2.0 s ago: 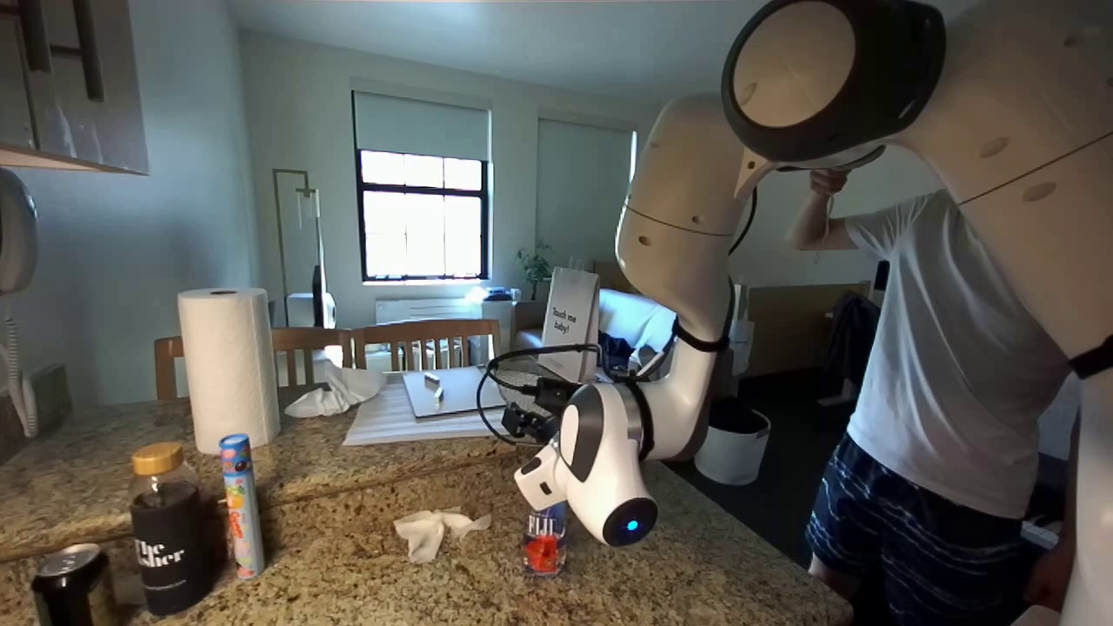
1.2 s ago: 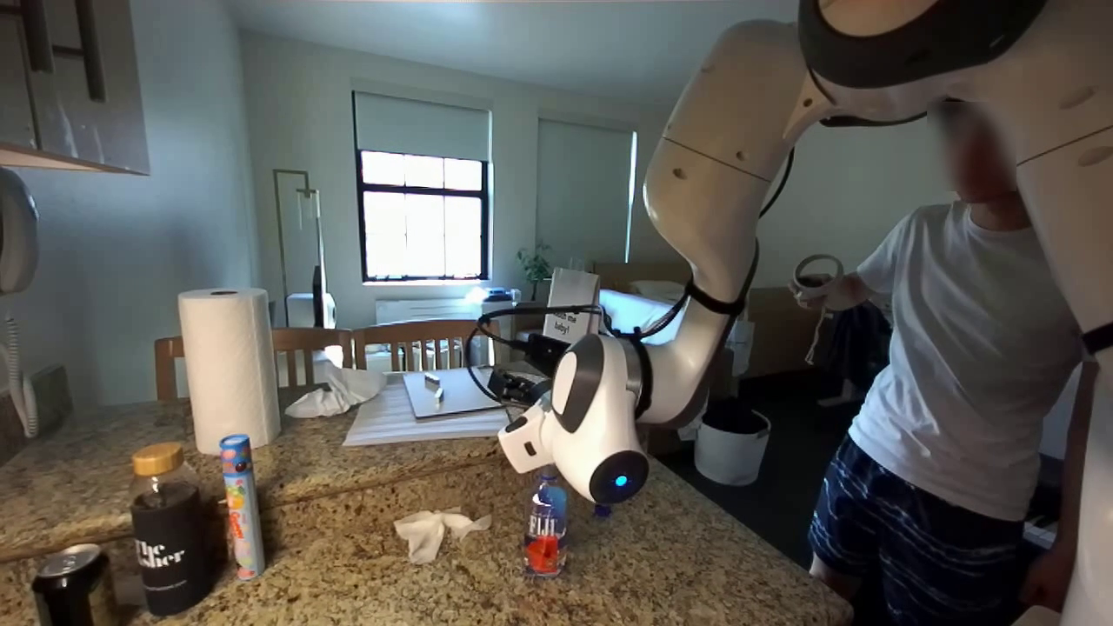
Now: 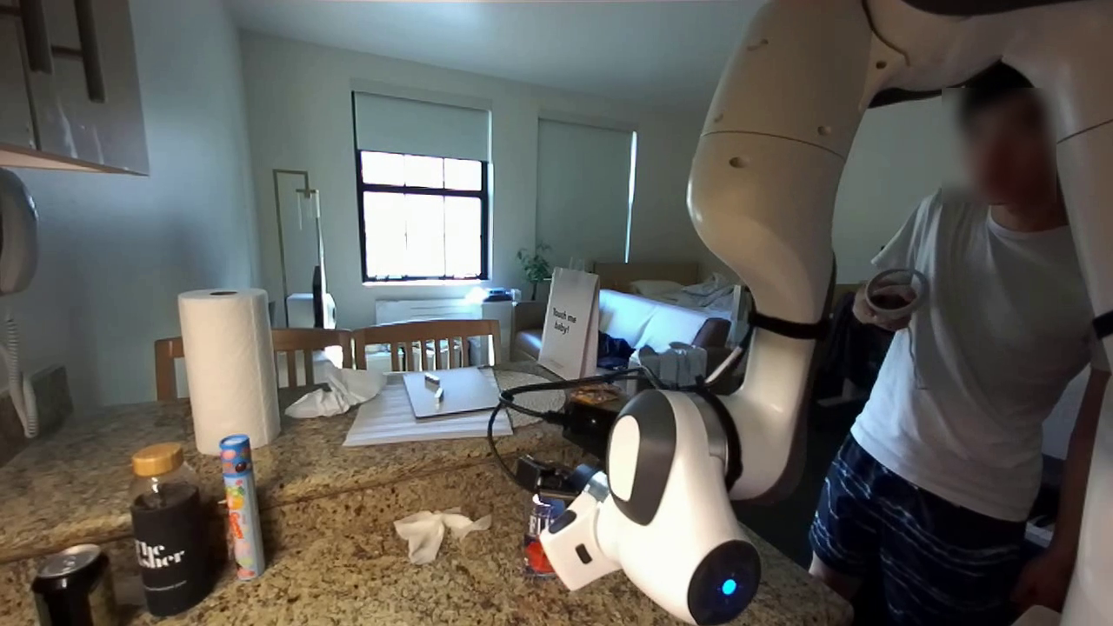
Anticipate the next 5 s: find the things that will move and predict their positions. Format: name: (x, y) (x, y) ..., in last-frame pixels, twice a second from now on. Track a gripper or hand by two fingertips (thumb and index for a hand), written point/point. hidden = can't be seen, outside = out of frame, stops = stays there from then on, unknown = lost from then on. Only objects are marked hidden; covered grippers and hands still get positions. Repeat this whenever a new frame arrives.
white VR controller: (892, 297) (868, 255) (840, 278) (774, 281) (774, 259) (759, 269) (748, 279) (741, 295) (744, 314) (750, 334) (751, 345)
hand on the left: (892, 303)/(868, 309) (869, 252)/(850, 261) (840, 270)/(826, 283) (783, 274)/(769, 289) (784, 257)/(768, 274) (768, 269)/(752, 285) (757, 278)/(743, 295) (749, 292)/(734, 308) (749, 312)/(733, 325) (754, 334)/(736, 345) (755, 347)/(736, 358)
gripper: (527, 461)/(579, 471) (533, 457)/(587, 469) (553, 413)/(610, 421) (578, 421)/(632, 440) (572, 416)/(621, 443) (566, 425)/(615, 452) (539, 438)/(585, 468) (537, 455)/(582, 485) (542, 467)/(588, 493) (537, 460)/(585, 479) (536, 457)/(586, 472)

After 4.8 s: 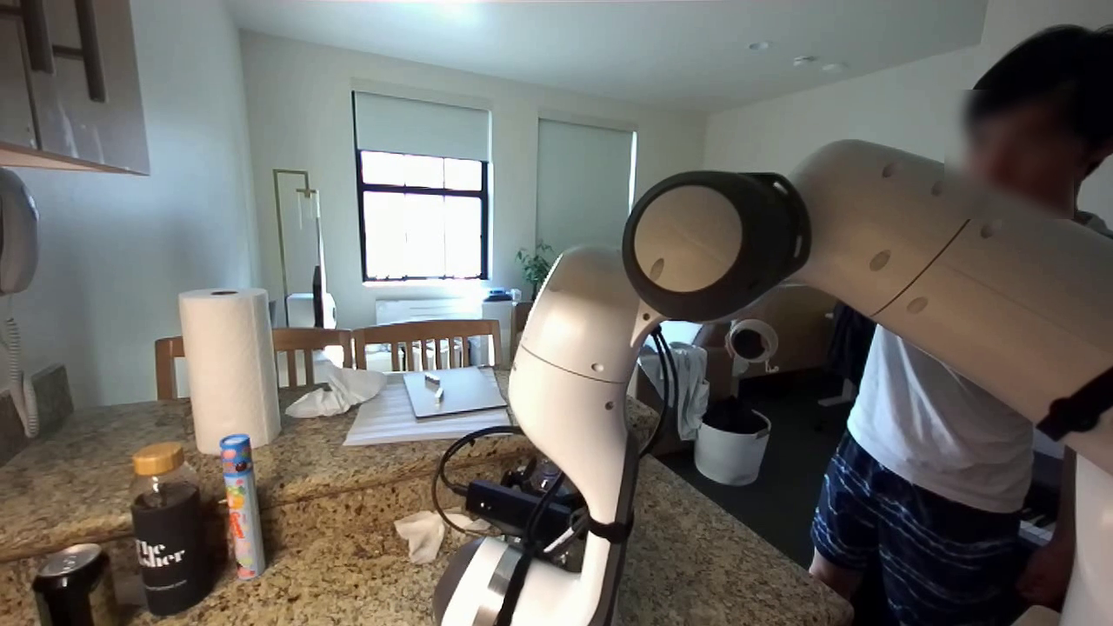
white VR controller: (751, 344) (751, 347) (751, 345) (751, 341) (751, 338) (748, 331) (746, 325) stops
hand on the left: (755, 346)/(736, 356) (755, 349)/(736, 359) (754, 347)/(736, 357) (754, 343)/(736, 354) (753, 340)/(736, 350) (751, 333)/(732, 343) (749, 327)/(730, 338) (749, 325)/(729, 335) (747, 324)/(728, 334) (746, 322)/(727, 332) (751, 307)/(732, 317)
gripper: (535, 459)/(584, 474) (538, 450)/(588, 466) (540, 459)/(589, 477) (542, 459)/(582, 475) (550, 459)/(577, 470) (550, 458)/(576, 470) (543, 461)/(583, 479) (548, 490)/(592, 514) (559, 492)/(586, 508) (565, 489)/(586, 502) (560, 481)/(581, 493)

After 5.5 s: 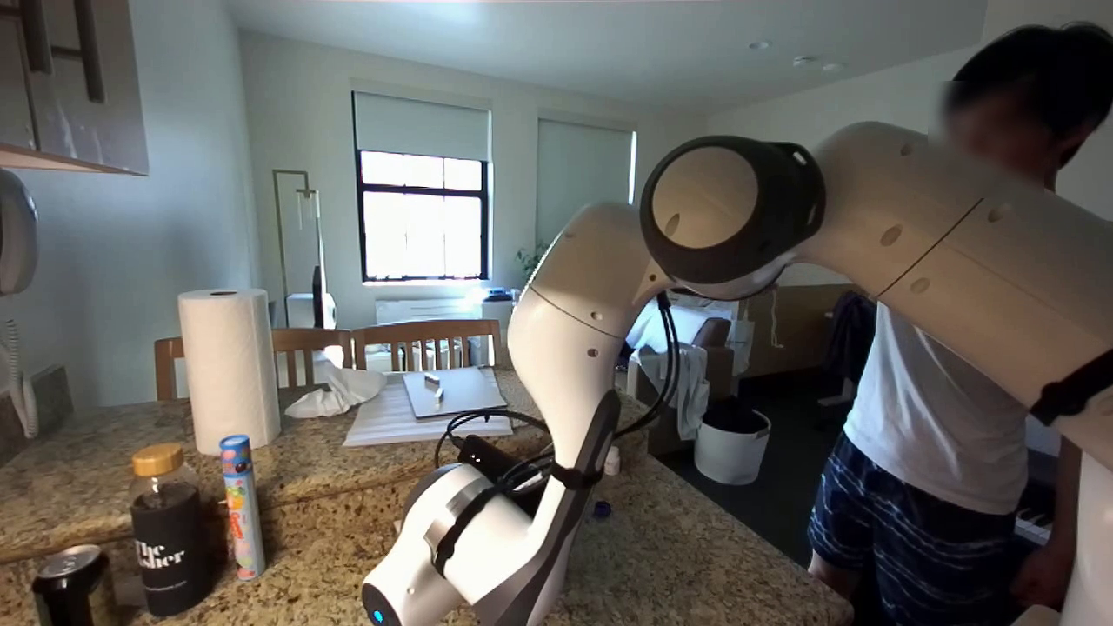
plastic water bottle with red and blue label: hidden hidden hidden hidden hidden (577, 436) (573, 402) (561, 374) (559, 363) (559, 358) (588, 332)
white VR controller: hidden (774, 299) (785, 264) (759, 276) (739, 321) (762, 295) (771, 271) (761, 253) (740, 266) (726, 303) (727, 289)
hand on the left: (763, 278)/(744, 287) (784, 298)/(766, 311) (792, 268)/(773, 277) (765, 276)/(748, 282) (743, 312)/(725, 322) (764, 285)/(746, 295) (776, 261)/(757, 271) (768, 246)/(749, 256) (746, 260)/(727, 270) (729, 293)/(710, 302) (730, 281)/(711, 291)
hand on the right: (1014, 577)/(1023, 602) (1004, 577)/(1013, 601) (997, 581)/(1007, 604) (983, 570)/(993, 592) (934, 536)/(942, 556) (916, 523)/(923, 543) (921, 535)/(928, 556) (922, 542)/(929, 563) (904, 530)/(911, 550) (868, 505)/(876, 525) (863, 506)/(873, 525)
gripper: (548, 465)/(569, 478) (549, 475)/(570, 488) (561, 455)/(582, 468) (559, 434)/(578, 448) (551, 424)/(570, 437) (570, 430)/(590, 439) (561, 391)/(581, 400) (558, 359)/(577, 371) (538, 343)/(556, 358) (541, 347)/(559, 362) (585, 318)/(605, 329)

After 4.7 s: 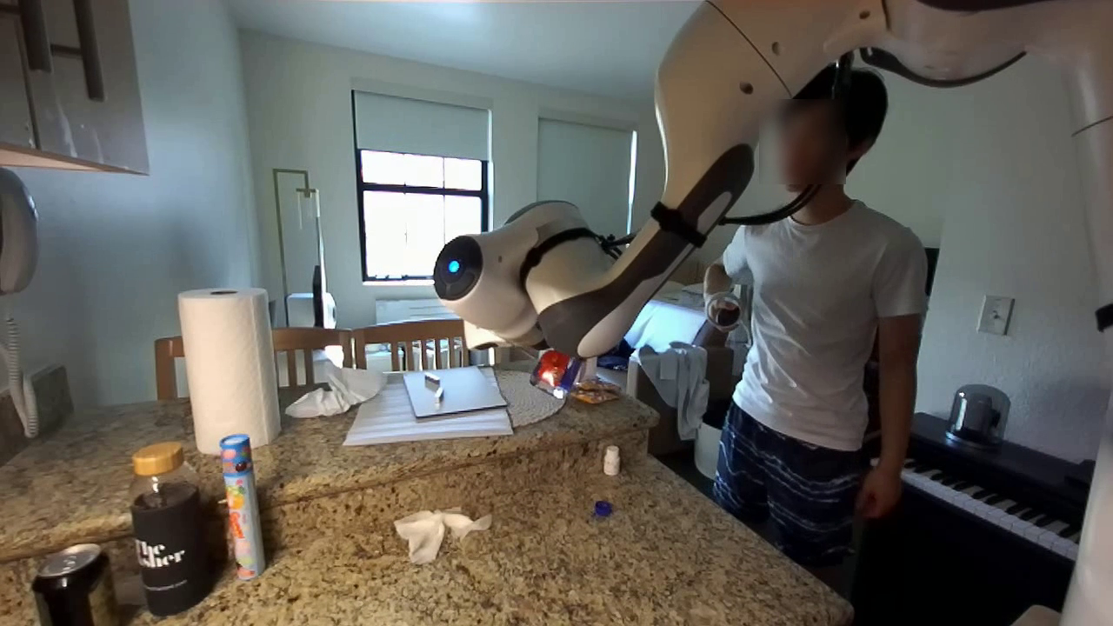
plastic water bottle with red and blue label: (567, 353) (603, 314) (600, 277) (611, 280) (623, 285) (653, 258) (658, 235) (655, 226) (667, 208) (676, 187) (692, 166)
white VR controller: (723, 309) (730, 273) (727, 271) (683, 279) (704, 289) (707, 274) (706, 263) (714, 265) (727, 261) (738, 238) (735, 235)
hand on the left: (725, 299)/(706, 309) (734, 268)/(715, 277) (734, 270)/(715, 280) (690, 283)/(671, 295) (711, 293)/(694, 305) (713, 276)/(695, 287) (712, 268)/(693, 277) (719, 268)/(700, 276) (731, 255)/(712, 264) (743, 233)/(724, 240) (740, 233)/(721, 241)
gripper: (560, 338)/(580, 351) (598, 301)/(618, 311) (601, 264)/(619, 275) (612, 266)/(631, 276) (617, 271)/(637, 281) (661, 253)/(680, 259) (658, 218)/(677, 222) (648, 226)/(666, 230) (666, 201)/(686, 202) (673, 180)/(693, 182) (692, 153)/(712, 157)

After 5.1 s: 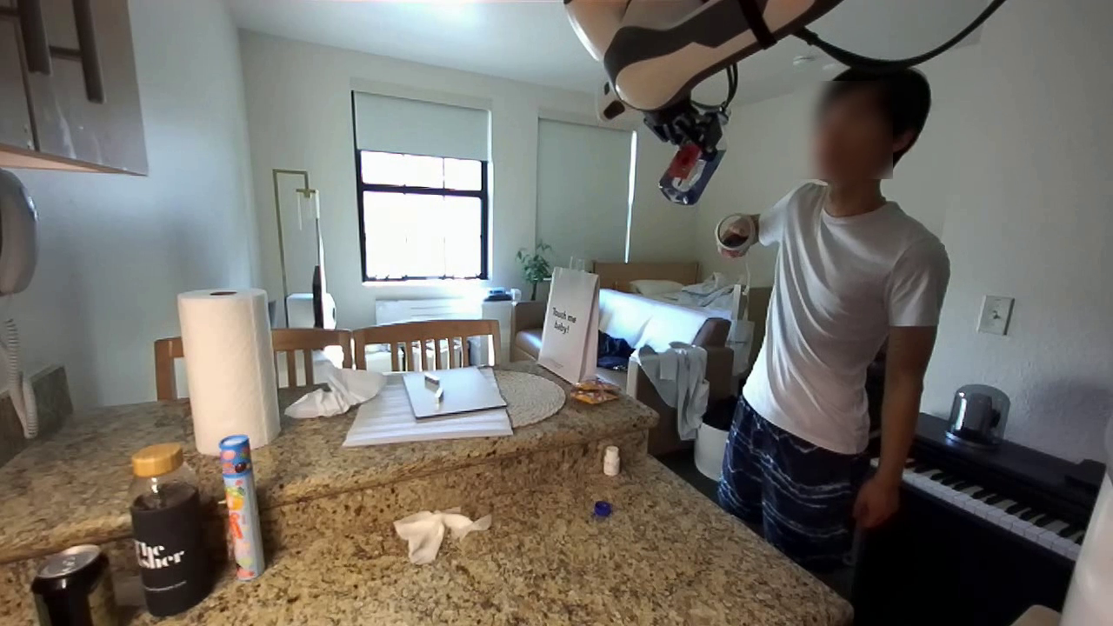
plastic water bottle with red and blue label: (694, 163) (689, 164) (681, 160) (680, 151) (688, 143) (697, 134) (700, 118) (699, 95) (698, 87) (697, 80) (695, 77)
white VR controller: (734, 235) (727, 242) (722, 232) (699, 239) (690, 235) (681, 231) (681, 222) (690, 208) (690, 201) (690, 195) (651, 211)
hand on the left: (739, 233)/(720, 242) (730, 248)/(711, 255) (723, 241)/(704, 248) (701, 249)/(682, 255) (692, 244)/(673, 249) (684, 239)/(665, 244) (684, 228)/(664, 232) (692, 213)/(671, 215) (691, 206)/(670, 207) (689, 200)/(670, 200) (651, 216)/(630, 215)
hand on the right: (854, 511)/(863, 530) (859, 508)/(867, 527) (854, 510)/(863, 529) (842, 516)/(851, 535) (837, 529)/(846, 549) (832, 543)/(841, 562) (828, 552)/(838, 572) (826, 558)/(838, 579) (825, 560)/(837, 581) (824, 562)/(837, 584) (831, 567)/(843, 587)
gripper: (694, 151)/(713, 155) (690, 154)/(709, 159) (681, 149)/(699, 154) (679, 143)/(698, 148) (680, 146)/(698, 151) (701, 140)/(721, 140) (697, 107)/(719, 105) (698, 91)/(721, 89) (702, 87)/(725, 83) (699, 81)/(721, 77) (694, 77)/(716, 74)

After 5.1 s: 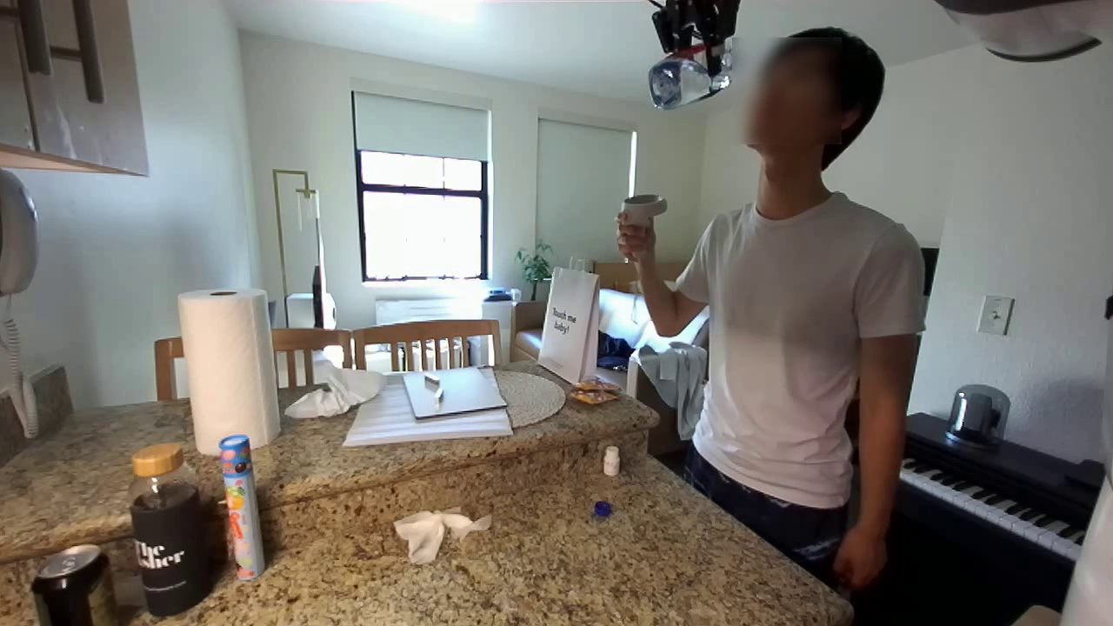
plastic water bottle with red and blue label: (694, 76) (694, 76) (693, 79) (686, 78) (687, 71) (685, 74) (682, 78) (682, 72) (680, 66) (676, 60) (673, 59)
white VR controller: (640, 216) (626, 204) (619, 190) (627, 173) (629, 172) (630, 167) (630, 162) (633, 155) (636, 153) stops
hand on the left: (640, 221)/(619, 219) (625, 209)/(604, 206) (617, 195)/(596, 190) (624, 178)/(603, 170) (626, 177)/(605, 169) (626, 172)/(606, 163) (626, 165)/(607, 156) (629, 160)/(610, 153) (631, 156)/(613, 146) (634, 151)/(617, 138) (637, 148)/(621, 134)
hand on the right: (833, 569)/(845, 588) (827, 570)/(839, 590) (817, 568)/(830, 588) stops

